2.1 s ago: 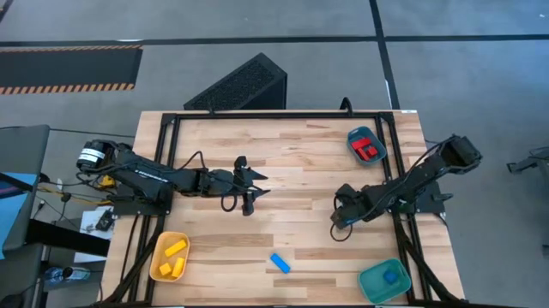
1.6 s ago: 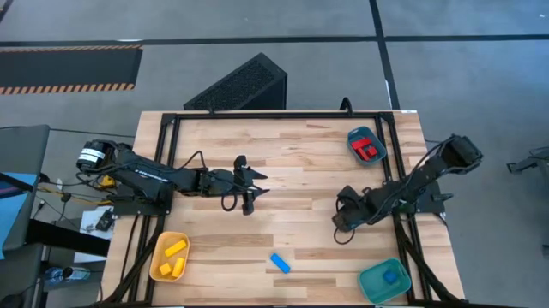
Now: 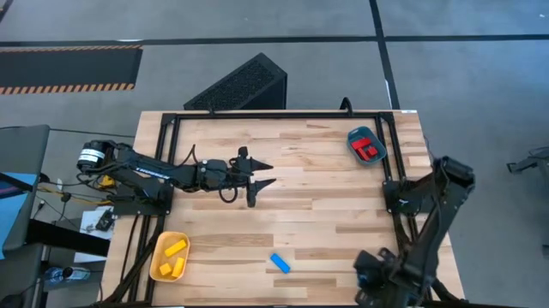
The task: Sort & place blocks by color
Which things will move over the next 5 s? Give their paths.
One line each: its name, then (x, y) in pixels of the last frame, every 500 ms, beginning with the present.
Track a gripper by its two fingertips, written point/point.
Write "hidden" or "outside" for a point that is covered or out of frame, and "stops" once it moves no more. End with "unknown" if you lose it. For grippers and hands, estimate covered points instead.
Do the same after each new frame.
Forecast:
long blue block: (280, 263) (280, 263) (280, 263) (280, 263) (280, 263) (280, 263) (284, 258) (312, 277) (340, 296) (353, 304) (371, 301)
robot's left gripper: (273, 167)/(276, 178) (273, 171)/(276, 183) (273, 180)/(274, 191) (268, 191)/(270, 202) (274, 193)/(276, 206) (277, 190)/(278, 204) (278, 191)/(279, 205) (278, 193)/(278, 207) (278, 193)/(278, 207) (278, 193)/(279, 207) (278, 187)/(280, 201)
robot's right gripper: (359, 286)/(362, 279) (381, 290)/(389, 282) (360, 277)/(369, 264) (312, 261)/(318, 245) (278, 266)/(283, 252) (280, 268)/(287, 254) (290, 261)/(292, 257) (308, 275)/(309, 270) (337, 299)/(339, 293) outside/(352, 303) (374, 305)/(376, 299)

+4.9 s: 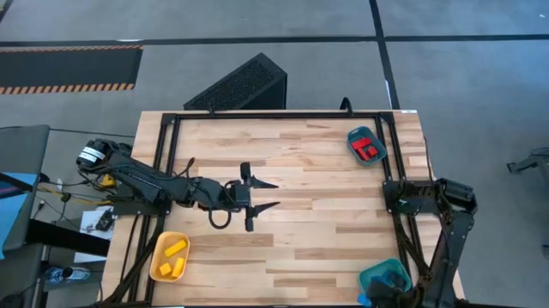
long blue block: (370, 302) (374, 296) (386, 281) (381, 274) stops
robot's left gripper: (278, 187)/(280, 201) (277, 187)/(279, 199) (279, 186)/(282, 197) (277, 187)/(281, 199) (261, 183)/(267, 194) (265, 156)/(269, 164) (269, 144)/(271, 150) (271, 156)/(272, 159) (256, 178)/(256, 178) (256, 156)/(256, 156) (228, 155)/(228, 155)
robot's right gripper: (370, 306)/(372, 301) (377, 300)/(379, 295) (393, 286)/(394, 281) (383, 273)/(387, 260) (341, 229)/(347, 218) (345, 182)/(351, 174) (348, 202)/(351, 195) (346, 210)/(346, 210) (287, 211)/(287, 211) (307, 171)/(307, 171) (342, 174)/(342, 174)

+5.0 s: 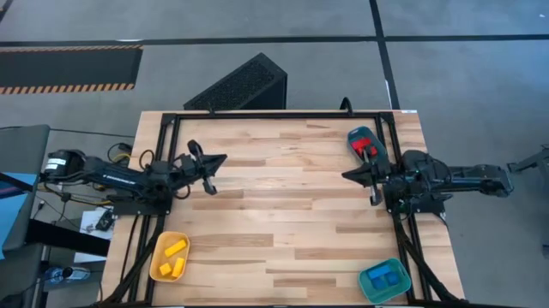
robot's left gripper: (228, 155)/(228, 155) (224, 157)/(224, 157) (225, 158)/(225, 158) (231, 175)/(231, 175) (225, 173)/(225, 173) (212, 167)/(212, 167) (213, 173)/(213, 173) (212, 177)/(212, 177) (213, 179)/(213, 179) (214, 174)/(214, 174) (214, 174)/(214, 174)

